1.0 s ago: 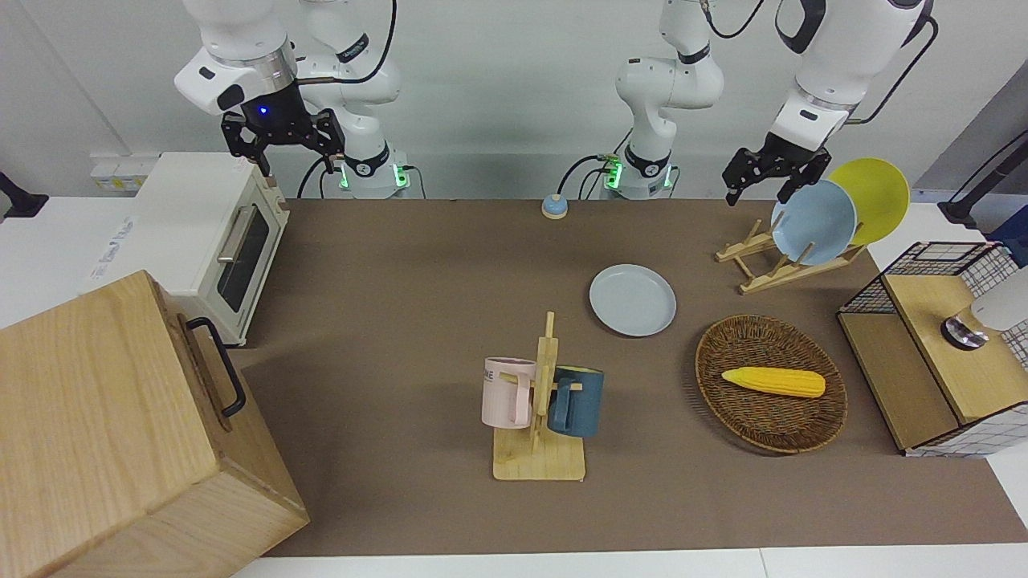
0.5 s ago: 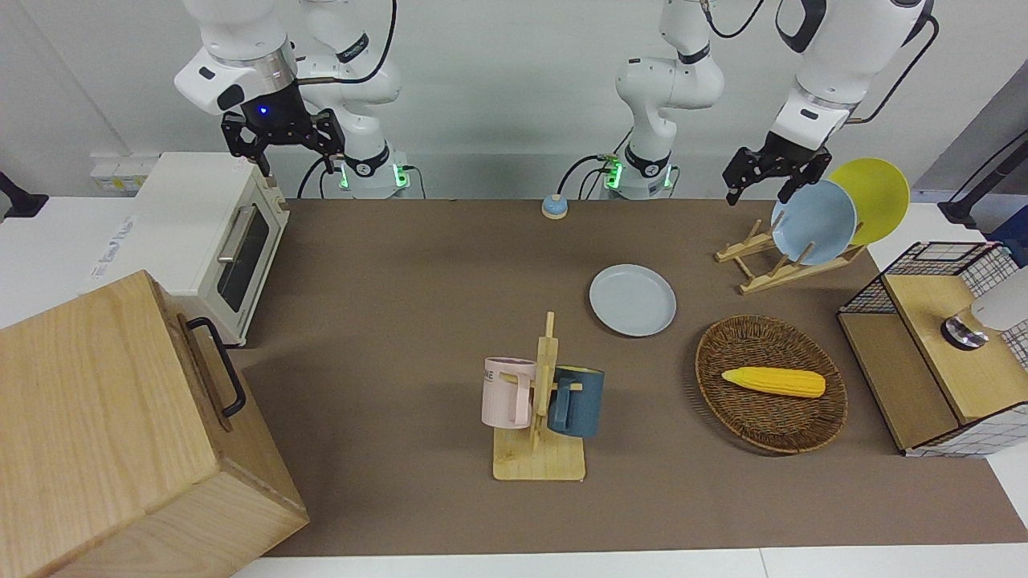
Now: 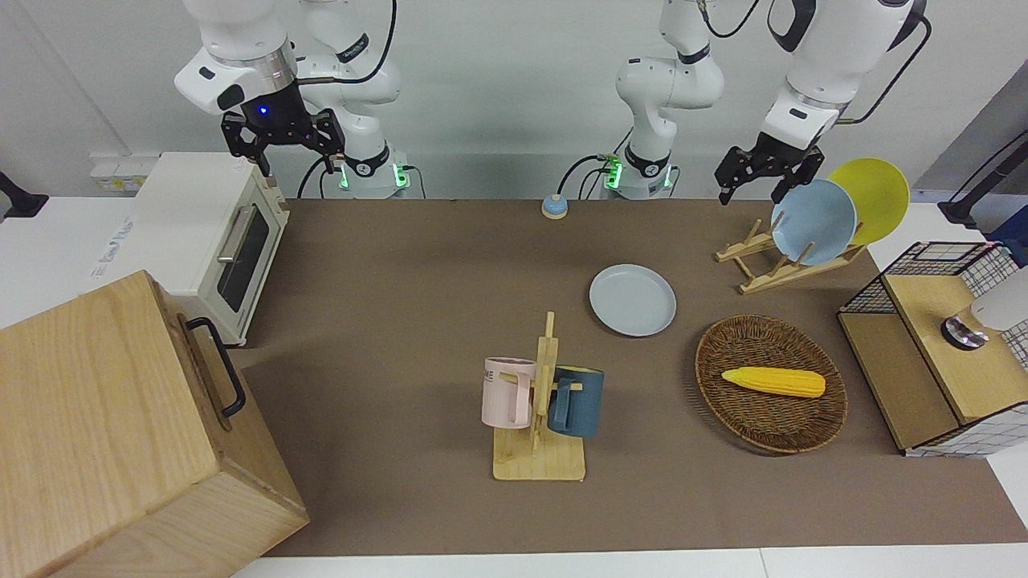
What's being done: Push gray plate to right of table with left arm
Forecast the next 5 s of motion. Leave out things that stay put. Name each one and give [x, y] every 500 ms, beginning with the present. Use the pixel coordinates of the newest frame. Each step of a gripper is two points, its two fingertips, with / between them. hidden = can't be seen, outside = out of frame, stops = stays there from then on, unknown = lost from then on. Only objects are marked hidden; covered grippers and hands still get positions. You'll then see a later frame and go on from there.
gray plate: [633, 300] [633, 300] [633, 300] [633, 300] [633, 300] [633, 300] [633, 300] [632, 302] [626, 306] [586, 304] [534, 302]
robot's left gripper: [725, 201]/[773, 199] [719, 211]/[765, 209] [702, 249]/[745, 246] [688, 275]/[727, 269] [670, 297]/[706, 290] [664, 299]/[698, 293] [659, 303]/[691, 297] [666, 302]/[676, 301] [664, 301]/[666, 301] [621, 297]/[622, 297] [570, 295]/[571, 295]

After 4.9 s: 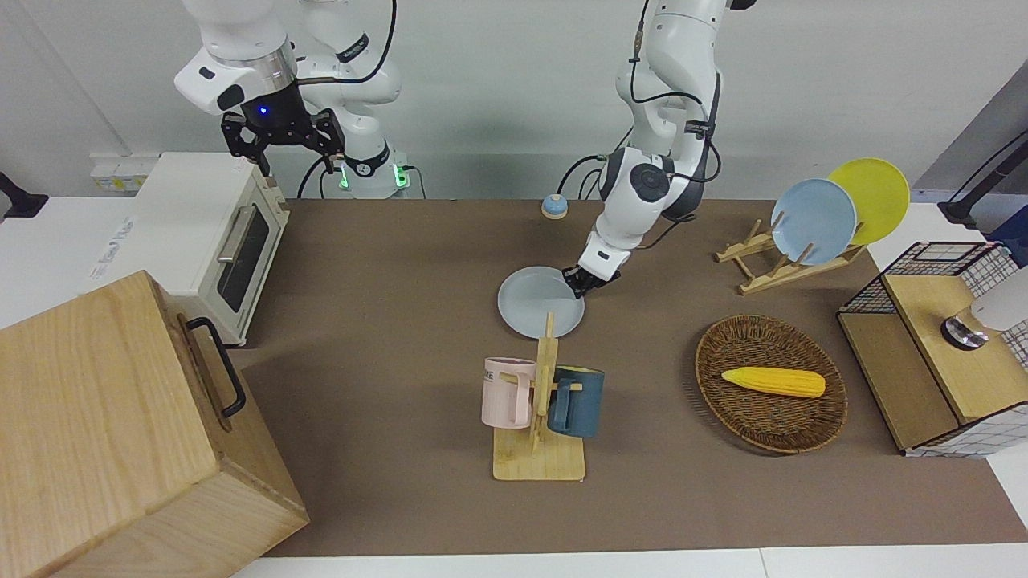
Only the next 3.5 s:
gray plate: [541, 302] [490, 299] [451, 292] [448, 293] stops
robot's left gripper: [576, 295]/[577, 295] [525, 289]/[526, 289] [488, 286]/[489, 286] [475, 287]/[491, 286] [497, 290]/[536, 287] [601, 282]/[642, 280] [661, 250]/[705, 248] [700, 214]/[746, 211]

